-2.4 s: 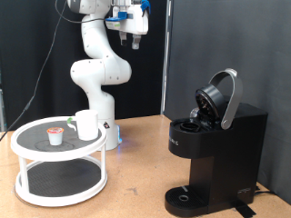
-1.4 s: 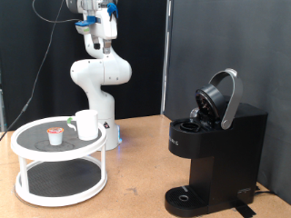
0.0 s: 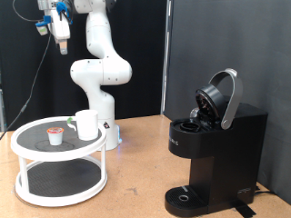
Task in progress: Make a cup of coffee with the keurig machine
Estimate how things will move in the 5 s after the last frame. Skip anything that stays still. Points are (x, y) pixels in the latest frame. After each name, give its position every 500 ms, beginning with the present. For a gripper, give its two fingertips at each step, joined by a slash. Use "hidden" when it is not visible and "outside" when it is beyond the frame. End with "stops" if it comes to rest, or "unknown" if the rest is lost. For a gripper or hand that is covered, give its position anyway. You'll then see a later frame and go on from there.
gripper: (60, 50)/(63, 53) (60, 57)/(63, 63) (56, 81)/(59, 87) (55, 92)/(58, 98) (56, 100)/(59, 106) (55, 115)/(58, 122) (53, 125)/(56, 132) (54, 127)/(57, 135) (55, 128)/(58, 137) (55, 129)/(58, 137) (56, 131)/(57, 135)

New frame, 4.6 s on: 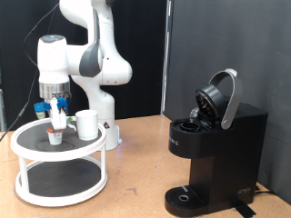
white coffee pod with orange top: (55, 136) (55, 135) (50, 129) (57, 120) (63, 110) (77, 105) (81, 103) (96, 93) (103, 89) (123, 80) (150, 74)
gripper: (56, 130)/(58, 136) (56, 130)/(57, 135) (52, 124)/(53, 128) (52, 120)/(52, 125) (64, 106)/(64, 109) (78, 100)/(78, 103) (82, 98)/(82, 101) (97, 89)/(97, 91) (103, 84)/(103, 87) (123, 76)/(124, 78) (148, 71)/(151, 72)

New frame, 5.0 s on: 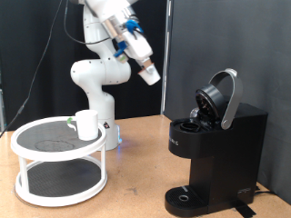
white coffee pod with orange top: (150, 74) (167, 74) (168, 79) (177, 89) (182, 100) (185, 109) (187, 117) (188, 121) stops
gripper: (148, 71)/(151, 72) (165, 70)/(169, 72) (165, 74)/(170, 76) (174, 85)/(180, 87) (180, 95)/(185, 98) (183, 104)/(188, 108) (185, 112)/(190, 116) (186, 117)/(192, 121) (184, 116)/(193, 124) (181, 107)/(192, 114) (178, 104)/(188, 111)

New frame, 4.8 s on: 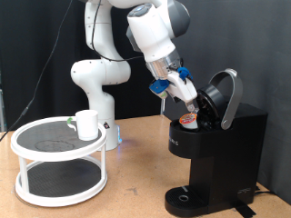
gripper: (179, 102)/(189, 109) (178, 106)/(189, 113) (182, 107)/(193, 115) (176, 105)/(186, 111) (171, 101)/(179, 108) (171, 81)/(178, 83) (170, 59)/(178, 59) (182, 53)/(191, 51) (207, 53)/(219, 53) (217, 52)/(230, 52) (231, 46)/(246, 47)

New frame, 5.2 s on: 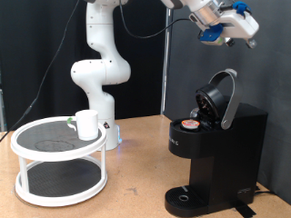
black Keurig lid with silver handle: (218, 99) (218, 99) (218, 99) (218, 99) (218, 99) (218, 99) (217, 99) (214, 99) (210, 100) (205, 103) (203, 108)
gripper: (234, 45)/(250, 47) (237, 50)/(254, 52) (241, 54)/(253, 55) (244, 58)/(245, 58) (239, 68)/(239, 68) (237, 72)/(237, 72) (234, 70)/(234, 70) (225, 70)/(225, 70) (214, 72)/(214, 72) (201, 77)/(201, 77) (190, 84)/(190, 84)

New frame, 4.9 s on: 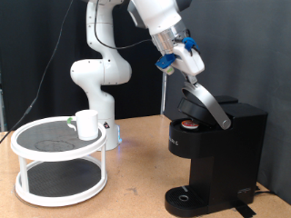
black Keurig lid with silver handle: (203, 107) (201, 111) (200, 115) (199, 119) stops
gripper: (192, 82)/(192, 82) (182, 90)/(182, 90) (171, 108)/(171, 108) (168, 120)/(168, 120) (168, 120)/(168, 120) (164, 113)/(164, 113) (164, 106)/(164, 106) (153, 107)/(153, 107) (132, 103)/(132, 103) (127, 97)/(127, 97) (109, 86)/(109, 86)

